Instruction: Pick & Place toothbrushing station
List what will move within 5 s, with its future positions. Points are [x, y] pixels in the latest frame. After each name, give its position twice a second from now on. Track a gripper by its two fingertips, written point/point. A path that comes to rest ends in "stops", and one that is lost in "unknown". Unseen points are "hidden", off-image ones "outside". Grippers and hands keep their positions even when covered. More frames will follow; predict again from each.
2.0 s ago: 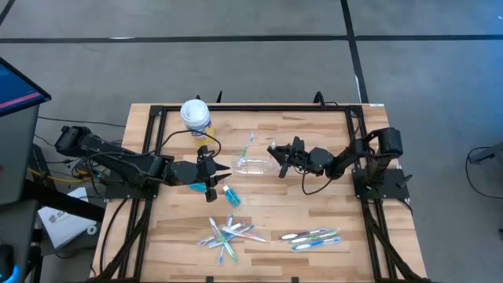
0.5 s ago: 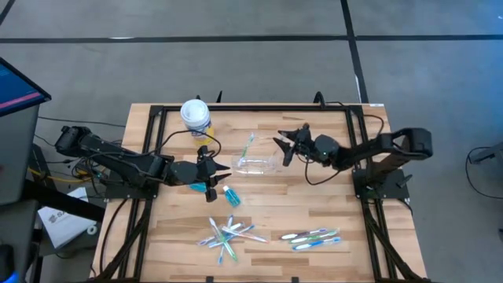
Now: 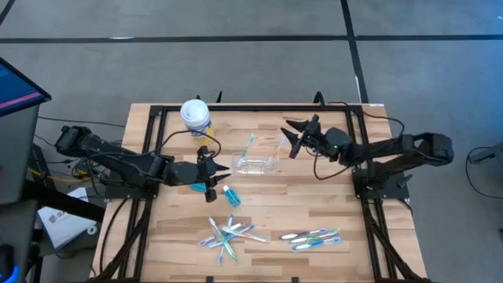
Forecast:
robot's left gripper: [229, 169]/[230, 173] [215, 178]/[215, 182] [197, 179]/[198, 186] [195, 178]/[196, 188] [193, 180]/[194, 190] [192, 180]/[193, 190] [191, 182]/[192, 192] [181, 184]/[182, 194] [183, 182]/[184, 191] [187, 184]/[188, 193] [188, 184]/[189, 193]
robot's right gripper: [281, 128]/[286, 122] [283, 135]/[287, 128] [281, 142]/[285, 135] stops

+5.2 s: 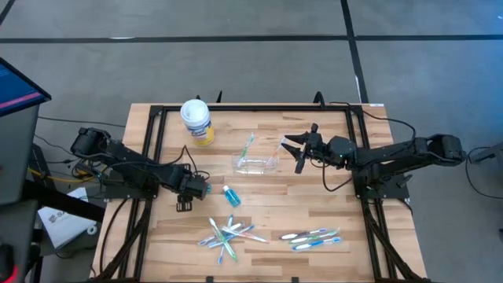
small blue mouthwash bottle: [201, 188] [202, 190] [212, 193] [228, 189] [234, 185] [234, 185] [234, 185] [235, 184] [236, 184] stops
robot's left gripper: [188, 186]/[188, 194] [189, 189]/[189, 193] [201, 195]/[202, 199] [221, 195]/[222, 198] [225, 191]/[227, 193] [226, 192]/[227, 194] [226, 192]/[228, 193] [227, 192]/[229, 193] [227, 192]/[229, 194] stops
robot's right gripper: [281, 143]/[284, 137] [281, 144]/[284, 137] [279, 154]/[280, 147] [273, 166]/[273, 158] [264, 173]/[263, 166] [254, 180]/[253, 173] [248, 185]/[245, 177] [243, 188]/[240, 181] [239, 189]/[236, 182] stops

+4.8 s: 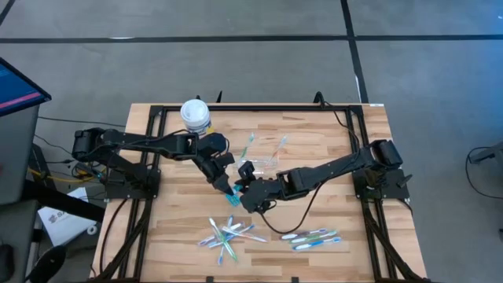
small blue mouthwash bottle: [238, 186] [239, 187] [241, 187] [243, 184] [244, 175] [247, 164] [251, 158] stops
robot's left gripper: [231, 193]/[232, 195] [232, 192]/[234, 194] [233, 187]/[234, 190] [231, 175]/[231, 179] [230, 177]/[230, 182] [231, 173]/[231, 177] [235, 165]/[236, 170] [237, 166]/[237, 172] [237, 170]/[238, 176] stops
robot's right gripper: [239, 188]/[236, 183] [239, 187]/[237, 184] [242, 185]/[241, 182] [243, 183]/[242, 180] [239, 176]/[240, 173] [242, 163]/[243, 160] [250, 155]/[251, 152] stops

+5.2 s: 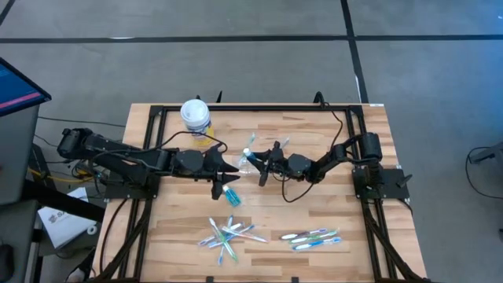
robot's right gripper: [248, 157]/[250, 154] [248, 157]/[250, 154] [247, 158]/[250, 153] [247, 159]/[250, 153] [247, 162]/[249, 156] [257, 177]/[259, 171] [281, 203]/[281, 196] [306, 223]/[306, 217] [325, 234]/[325, 228] [328, 233]/[328, 227] [328, 231]/[329, 226]

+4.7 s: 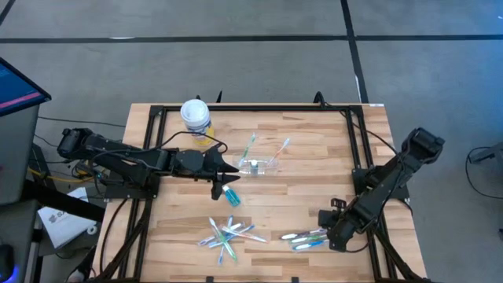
purple and white toothbrush: [303, 233] [303, 232] [302, 229] [302, 223] [300, 213] [293, 203] [282, 198] [272, 196] [270, 196] stops
green and white toothbrush: [314, 237] [314, 236] [313, 233] [310, 225] [309, 220] stops
robot's left gripper: [239, 171]/[240, 177] [239, 171]/[240, 177] [239, 171]/[240, 177] [239, 171]/[240, 177] [240, 176]/[241, 182] [246, 183]/[246, 189] [260, 189]/[259, 196] [264, 187]/[263, 193] [264, 181]/[264, 191] [264, 179]/[264, 190] [271, 181]/[271, 192]
robot's right gripper: [328, 232]/[329, 226] [329, 229]/[329, 229] [329, 226]/[329, 226] [324, 215]/[324, 215] [316, 203]/[316, 203] [305, 190]/[305, 190] [291, 184]/[291, 184] [282, 181]/[282, 181] [277, 181]/[277, 181] stops

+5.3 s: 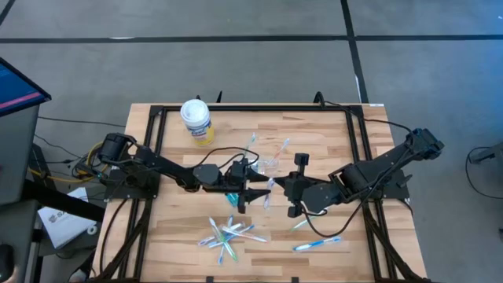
purple and white toothbrush: [269, 194] [269, 194] [268, 193] [261, 187] [244, 168] [238, 155] [236, 150] [235, 149] [237, 153] stops
robot's left gripper: [271, 180]/[271, 190] [271, 183]/[271, 186] [271, 185]/[271, 185] [264, 178]/[264, 178] [242, 159]/[242, 160] [239, 146]/[239, 146] [234, 142]/[235, 142] [234, 142]/[235, 142] [237, 146]/[237, 146] [239, 149]/[239, 150] [238, 149]/[240, 151]
robot's right gripper: [274, 179]/[274, 179] [274, 179]/[274, 179] [274, 180]/[274, 180] [279, 177]/[280, 171] [278, 176]/[279, 169] [277, 175]/[279, 168] stops

